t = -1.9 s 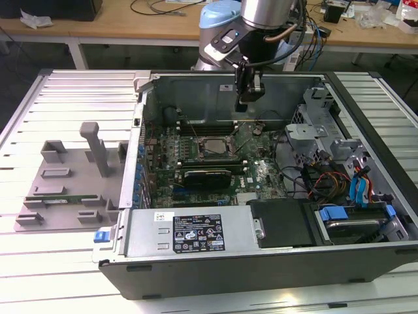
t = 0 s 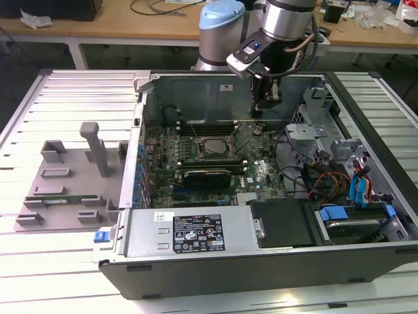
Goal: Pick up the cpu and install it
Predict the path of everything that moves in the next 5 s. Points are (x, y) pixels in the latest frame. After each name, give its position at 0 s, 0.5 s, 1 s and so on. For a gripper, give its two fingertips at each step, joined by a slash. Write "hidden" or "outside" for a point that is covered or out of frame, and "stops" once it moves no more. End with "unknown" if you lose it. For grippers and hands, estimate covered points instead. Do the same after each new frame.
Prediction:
metal CPU socket retention plate: (242, 137) (242, 137) (242, 137) (242, 137) (242, 137) (242, 137) (241, 137) (239, 136) (237, 136) (234, 135) (233, 135)
gripper: (255, 118)/(255, 118) (258, 119)/(258, 119) (262, 121)/(262, 120) (264, 122)/(264, 122) (266, 124)/(266, 124) (266, 127)/(266, 126) (260, 129)/(260, 128) (256, 131)/(256, 131) (251, 132)/(251, 131) (247, 132)/(247, 132) (244, 132)/(244, 132)

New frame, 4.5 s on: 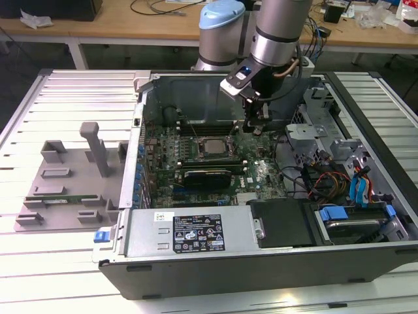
metal CPU socket retention plate: (234, 135) (233, 135) (232, 135) (231, 135) (225, 139) (220, 143) (215, 147) stops
gripper: (247, 132)/(247, 132) (244, 132)/(244, 132) (242, 132)/(242, 132) (240, 132)/(240, 132) (238, 132)/(238, 132) (236, 132)/(236, 132) (233, 133)/(233, 133) (230, 133)/(229, 133) (228, 134)/(228, 134) (225, 134)/(225, 134) (223, 135)/(223, 135)

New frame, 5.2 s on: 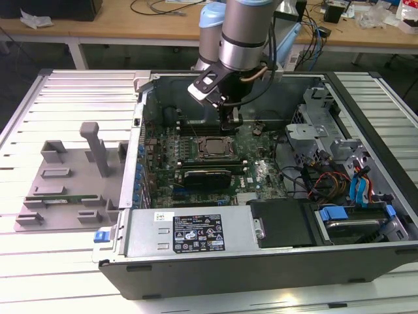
gripper: (222, 135)/(222, 135) (220, 136)/(219, 136) (216, 138)/(216, 138) (212, 141)/(212, 141) (209, 144)/(209, 144) (206, 146)/(206, 146) (209, 146)/(209, 146) stops

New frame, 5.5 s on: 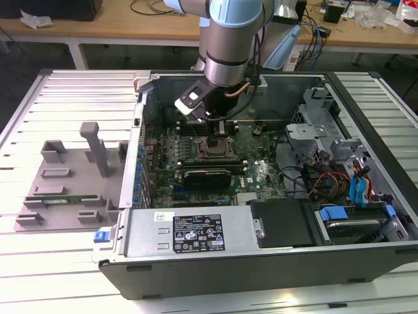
gripper: (211, 145)/(211, 145) (212, 144)/(211, 144) (212, 144)/(212, 144) (212, 143)/(212, 143) (212, 142)/(212, 142) (212, 142)/(212, 142) (212, 141)/(212, 140) (212, 140)/(212, 140) (212, 137)/(212, 137) (213, 138)/(213, 138) (213, 135)/(213, 135)

